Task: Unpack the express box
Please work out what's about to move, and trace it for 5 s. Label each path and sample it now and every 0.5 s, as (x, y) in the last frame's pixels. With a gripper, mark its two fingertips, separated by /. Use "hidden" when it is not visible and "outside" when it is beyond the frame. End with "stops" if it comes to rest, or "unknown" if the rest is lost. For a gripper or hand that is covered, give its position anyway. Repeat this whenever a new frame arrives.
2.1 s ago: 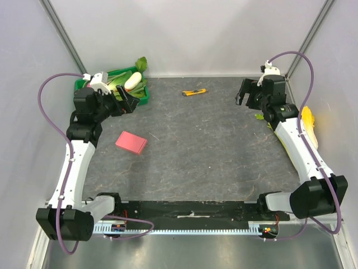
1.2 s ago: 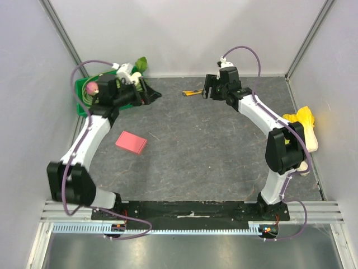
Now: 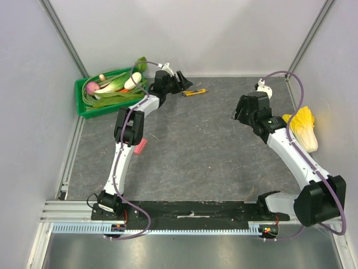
yellow utility knife: (194, 92) (195, 93) (199, 93) (199, 93) (199, 94) (200, 96) (201, 103) (204, 121) (204, 123) stops
robot's left gripper: (184, 87)/(193, 84) (191, 91)/(198, 87) (201, 100)/(206, 97) (192, 98)/(197, 94) (197, 83)/(201, 81) (196, 90)/(200, 87) (198, 99)/(202, 96) (200, 130)/(203, 128) (180, 117)/(191, 116) (131, 114)/(145, 106) (110, 126)/(122, 114)
robot's right gripper: (234, 113)/(246, 117) (240, 118)/(252, 123) (239, 121)/(252, 126) (223, 105)/(237, 109) (220, 114)/(232, 117) (222, 113)/(235, 117) (223, 113)/(236, 116) (223, 113)/(237, 116) (206, 119)/(221, 118) (199, 121)/(210, 117) (203, 126)/(206, 125)

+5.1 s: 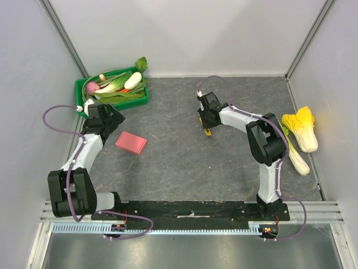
pink cardboard box: (131, 142) (132, 142) (133, 141) (139, 140) (141, 139) (154, 134) (170, 127) (171, 127) (169, 128) (172, 127) (172, 126)
yellow utility knife: (205, 125) (219, 139) (232, 151) stops
robot's left gripper: (110, 129)/(122, 117) (116, 138)/(126, 125) (121, 136)/(130, 125) (128, 131)/(136, 121) (124, 141)/(133, 130) (148, 138)/(154, 132) (160, 131)/(167, 125) (158, 132)/(164, 128) (160, 132)/(164, 128) (163, 128)/(166, 126) (170, 122)/(171, 121)
robot's right gripper: (205, 128)/(208, 127) (227, 152)/(234, 152) (217, 125)/(235, 125) (201, 123)/(217, 122) (181, 125)/(196, 121) (181, 125)/(194, 121) (179, 127)/(190, 124) (174, 127)/(179, 125) (174, 130)/(177, 129) (176, 129)/(179, 129) (179, 128)/(183, 128)

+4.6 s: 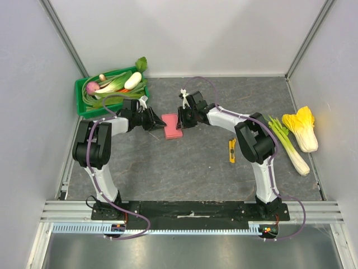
robot's left gripper: (165, 126)/(167, 125) (174, 122)/(175, 121) (180, 124)/(182, 123) (160, 121)/(166, 118) (160, 130)/(166, 126) (165, 126)/(166, 125) (167, 123)/(168, 122) (179, 121)/(180, 120) (178, 121)/(180, 120) (165, 102)/(172, 98) (131, 110)/(145, 100)
robot's right gripper: (177, 129)/(180, 128) (181, 128)/(184, 128) (181, 132)/(184, 132) (179, 126)/(184, 125) (176, 125)/(179, 125) (178, 124)/(179, 124) (180, 123)/(181, 123) (176, 131)/(177, 131) (183, 126)/(185, 126) (177, 115)/(191, 115) (163, 111)/(178, 109)

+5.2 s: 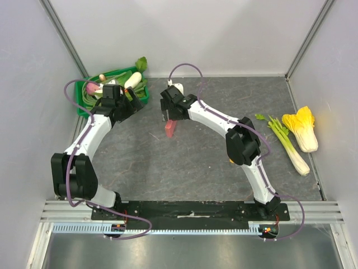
pink cardboard box: (172, 122) (179, 126) (176, 129) (174, 132) stops
yellow utility knife: (232, 151) (232, 151) (232, 151) (232, 151) (232, 151) (232, 151) (231, 151) (230, 151) (223, 139) (215, 124) (209, 112)
robot's left gripper: (129, 115)/(143, 106) (133, 120)/(145, 111) (140, 124)/(151, 117) (143, 130)/(155, 122) (145, 128)/(157, 120) (146, 107)/(158, 101) (148, 105)/(159, 99) (149, 105)/(159, 100) (166, 105)/(174, 102) (193, 119)/(198, 120) (202, 125)/(207, 126)
robot's right gripper: (167, 118)/(183, 117) (177, 125)/(181, 125) (178, 132)/(182, 132) (174, 132)/(187, 135) (193, 124)/(208, 124) (218, 137)/(235, 138) (226, 148)/(240, 150) (227, 151)/(233, 151) (224, 138)/(224, 138) (214, 121)/(214, 121) (208, 114)/(208, 114)

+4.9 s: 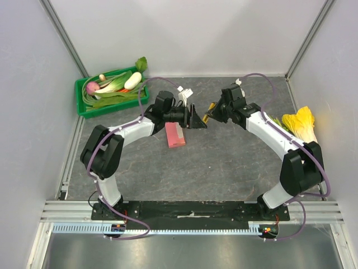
yellow utility knife: (209, 113) (210, 109) (202, 100) (205, 91) (204, 93) (204, 96) (205, 102) (203, 104) stops
robot's left gripper: (201, 125)/(207, 126) (204, 124)/(204, 124) (197, 113)/(197, 113) (197, 108)/(197, 108) (196, 111)/(196, 111) (196, 114)/(196, 114) (198, 117)/(198, 117) (196, 117)/(196, 117) stops
robot's right gripper: (209, 115)/(209, 115) (202, 109)/(212, 115) (205, 94)/(219, 97) (198, 97)/(206, 93) (198, 99)/(204, 95) (198, 98)/(203, 95) (197, 100)/(201, 98) (197, 105)/(201, 103) stops

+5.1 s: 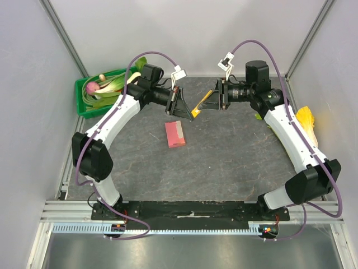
yellow utility knife: (202, 103) (202, 105) (202, 107) (201, 108) (211, 99) (197, 114) hidden hidden hidden hidden hidden
robot's left gripper: (194, 119)/(194, 119) (193, 121)/(193, 121) (194, 122)/(194, 122) (194, 120)/(193, 122) (166, 106)/(175, 104) (154, 133)/(167, 127) (160, 138)/(170, 131) (167, 138)/(172, 133) (170, 136)/(171, 134) stops
robot's right gripper: (199, 107)/(201, 106) (199, 108)/(201, 107) (198, 109)/(199, 108) (199, 108)/(199, 108) (208, 98)/(209, 97) (195, 112)/(196, 112) (184, 119)/(185, 119) (184, 122)/(185, 122) (182, 118)/(183, 117) stops

